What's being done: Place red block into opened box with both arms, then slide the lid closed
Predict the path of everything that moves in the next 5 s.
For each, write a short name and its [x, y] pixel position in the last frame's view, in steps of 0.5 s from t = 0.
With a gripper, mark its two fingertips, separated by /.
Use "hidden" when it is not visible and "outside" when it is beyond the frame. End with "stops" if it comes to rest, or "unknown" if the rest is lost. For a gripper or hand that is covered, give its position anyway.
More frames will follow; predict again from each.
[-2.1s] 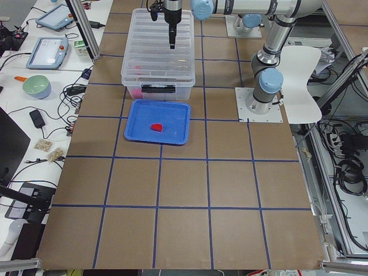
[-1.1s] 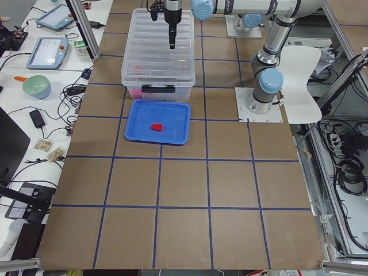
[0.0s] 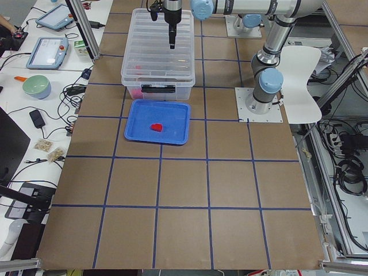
clear ribbed plastic lid: [160, 43] [160, 43] [160, 43] [160, 43] [160, 43] [160, 40] [160, 38] [160, 34] [160, 31] [160, 27] [161, 26]
robot's right gripper: [175, 3]/outside [168, 10]/[170, 3] [168, 12]/[170, 6] [167, 14]/[169, 7] [167, 14]/[169, 7] [166, 12]/[168, 5] [166, 11]/[168, 4] [166, 9]/[169, 1] [166, 5]/outside [167, 2]/outside [167, 2]/outside

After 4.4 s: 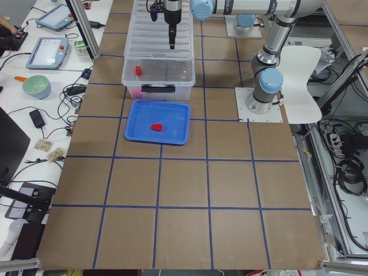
robot's left gripper: [173, 49]/[173, 38] [173, 49]/[173, 38] [173, 49]/[173, 38] [172, 49]/[173, 37] [173, 49]/[173, 37] [172, 49]/[173, 37] [172, 49]/[173, 38] [172, 51]/[173, 40] [166, 72]/[169, 59] [159, 102]/[165, 88] [154, 121]/[161, 108]
robot's right gripper: [167, 3]/outside [167, 2]/outside [167, 1]/outside outside outside outside outside outside stops

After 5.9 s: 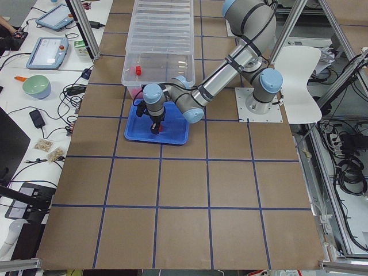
red block: [156, 127] [155, 123] [153, 116] [152, 84] [159, 65] [164, 70] hidden hidden hidden hidden hidden
robot's left gripper: [157, 132]/[163, 120] [158, 130]/[161, 124] [154, 120]/[156, 115] [155, 88]/[157, 83] [162, 67]/[163, 63] [167, 72]/[168, 68] [172, 79]/[172, 74] [173, 83]/[174, 79] [175, 86]/[175, 82] [175, 88]/[175, 83] [171, 85]/[172, 74]

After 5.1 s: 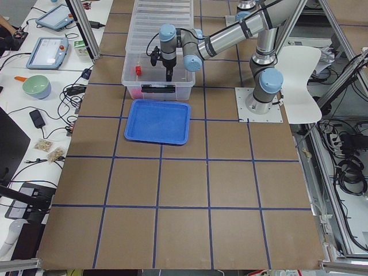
clear ribbed plastic lid: [161, 24] [161, 24] [161, 24] [161, 24] [161, 24] [161, 25] [161, 28] [160, 31] [160, 35] [160, 38] [160, 41]
robot's left gripper: [170, 84]/[172, 72] [171, 68]/[173, 56] [174, 57]/[176, 45] [175, 56]/[177, 44] [173, 54]/[175, 43] stops
robot's right gripper: outside outside outside outside outside outside [169, 0]/outside [168, 3]/outside [168, 7]/outside [168, 10]/[168, 2] [168, 11]/[168, 4]

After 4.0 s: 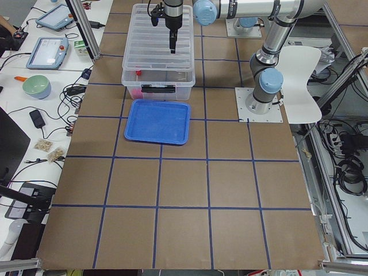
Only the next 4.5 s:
clear ribbed plastic lid: [160, 35] [160, 38] [160, 41] stops
robot's right gripper: [168, 7]/outside [168, 10]/[168, 2] [168, 11]/[168, 4] [168, 11]/[168, 4] [166, 4]/outside outside outside outside outside outside

